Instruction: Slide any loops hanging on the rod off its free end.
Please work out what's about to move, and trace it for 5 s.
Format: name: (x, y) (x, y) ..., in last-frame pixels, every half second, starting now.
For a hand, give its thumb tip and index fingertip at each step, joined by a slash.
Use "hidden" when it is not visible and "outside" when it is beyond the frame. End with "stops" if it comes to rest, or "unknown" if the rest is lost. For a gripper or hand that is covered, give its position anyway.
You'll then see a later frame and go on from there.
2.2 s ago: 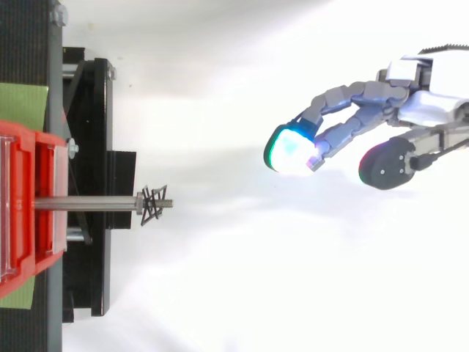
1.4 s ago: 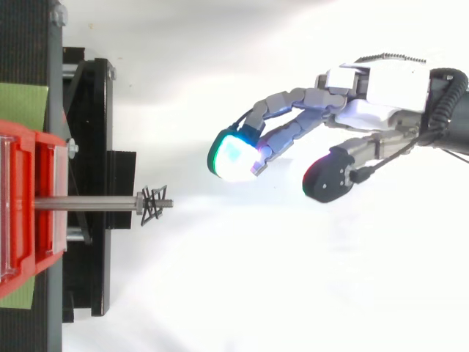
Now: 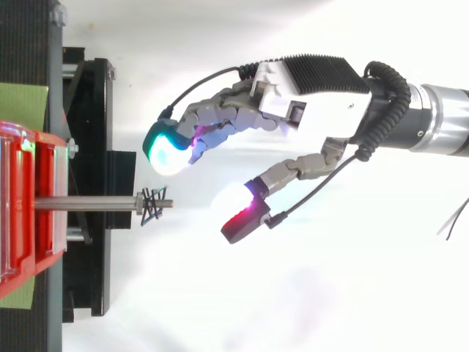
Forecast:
robot hand: (219, 224)/(160, 169) (213, 226)/(152, 170) (208, 223)/(144, 166) (202, 236)/(134, 181) (198, 240)/(129, 188) (195, 242)/(125, 193) (190, 244)/(122, 199) (183, 246)/(123, 203) (179, 242)/(129, 204) (175, 239)/(132, 207) (171, 236)/(137, 213)

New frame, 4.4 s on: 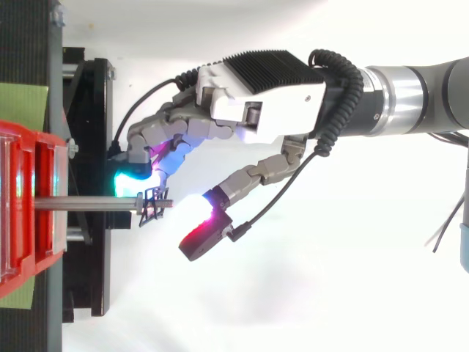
black rectangular loop: (150, 205) (150, 206) (149, 206) (151, 208) (155, 211) (162, 211) (173, 206) (210, 200) (245, 198) (259, 188) (251, 176)
black rectangular loop: (152, 208) (152, 208) (152, 208) (157, 210) (163, 213) (169, 212) (178, 206) (214, 201) (247, 199) (261, 192) (255, 183)
black rectangular loop: (160, 203) (160, 204) (160, 205) (165, 210) (171, 215) (178, 212) (185, 205) (221, 200) (254, 199) (266, 192) (258, 184)
robot hand: (176, 240)/(131, 206) (171, 237)/(136, 212) (167, 234)/(141, 217) (172, 242)/(150, 226) (180, 247)/(157, 231) (188, 241)/(165, 223) (197, 230)/(171, 209) (230, 227)/(202, 204) (257, 223)/(228, 198) (271, 216)/(244, 192) (269, 210)/(247, 188)

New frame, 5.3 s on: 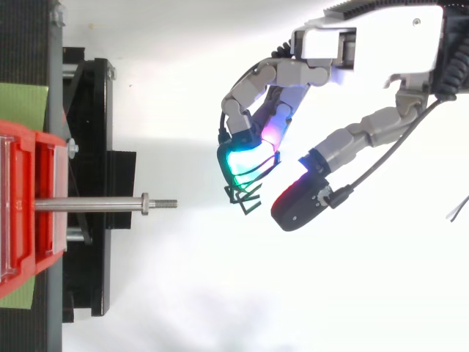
black rectangular loop: (251, 177) (252, 175) (254, 176) (258, 182) (259, 181) (259, 182) (266, 186) stops
black rectangular loop: (256, 184) (259, 181) (261, 180) (263, 185) (265, 182) (267, 183) (275, 186) (276, 188) (277, 188) stops
black rectangular loop: (260, 185) (263, 182) (266, 181) (268, 185) (269, 182) (272, 183) (281, 185) (281, 186) (280, 185) stops
robot hand: (269, 210)/(248, 188) (266, 202)/(251, 188) (266, 202)/(252, 187) (273, 213)/(253, 189) (267, 206)/(253, 192) (272, 213)/(253, 193) (281, 221)/(256, 194) (282, 223)/(256, 195) (283, 223)/(255, 196) (279, 219)/(255, 195) (269, 211)/(255, 194)

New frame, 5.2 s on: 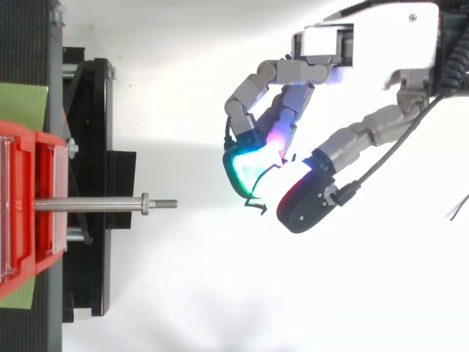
black rectangular loop: (266, 186) (268, 183) (273, 183) (275, 184) (292, 173) (292, 170) (292, 168) stops
black rectangular loop: (278, 185) (278, 183) (280, 182) (281, 183) (304, 180) (317, 192) (330, 204) stops
black rectangular loop: (281, 183) (280, 181) (282, 181) (283, 182) (309, 185) (322, 205) (335, 225) (337, 229) stops
robot hand: (274, 215)/(256, 194) (261, 194)/(257, 193) (267, 204)/(259, 191) (267, 203)/(259, 194) (281, 191)/(271, 186) (281, 191)/(271, 182) (280, 191)/(270, 178) stops

